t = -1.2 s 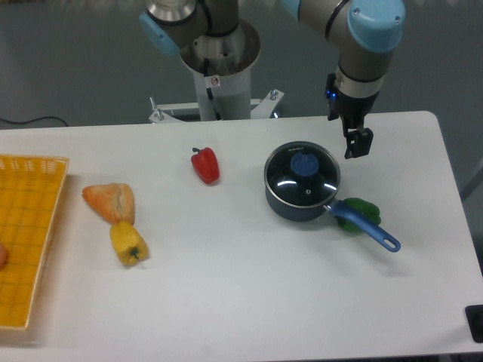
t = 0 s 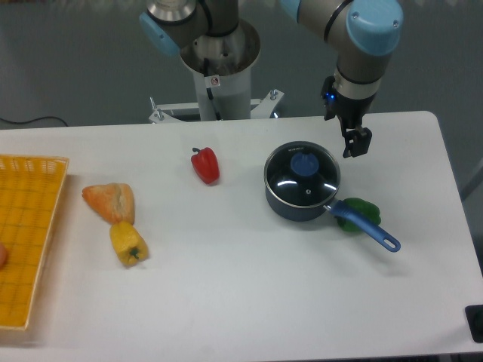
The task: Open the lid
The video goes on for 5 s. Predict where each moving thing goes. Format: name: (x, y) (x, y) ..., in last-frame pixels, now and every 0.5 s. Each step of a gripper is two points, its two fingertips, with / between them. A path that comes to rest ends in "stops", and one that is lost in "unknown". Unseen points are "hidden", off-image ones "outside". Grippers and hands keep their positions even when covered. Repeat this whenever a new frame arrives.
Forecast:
gripper: (347, 154)/(329, 119) (345, 156)/(324, 122) (342, 153)/(313, 124) (339, 154)/(304, 131) (350, 178)/(311, 160) (345, 178)/(307, 162) (334, 173)/(299, 156) (323, 172)/(289, 154) stops

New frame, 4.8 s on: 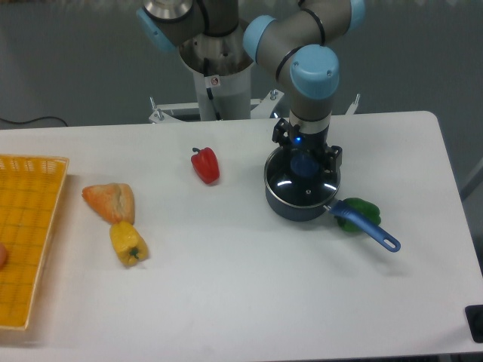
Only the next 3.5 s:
glass pot lid with blue knob: (302, 174) (302, 174) (302, 174) (302, 173) (307, 172) (300, 184) (292, 195) (288, 200)
gripper: (323, 172)/(289, 154) (320, 173)/(290, 156) (318, 172)/(292, 158) (317, 170)/(293, 157) (324, 167)/(299, 153) (319, 182)/(294, 166) (307, 194)/(283, 175) (302, 199)/(279, 180)

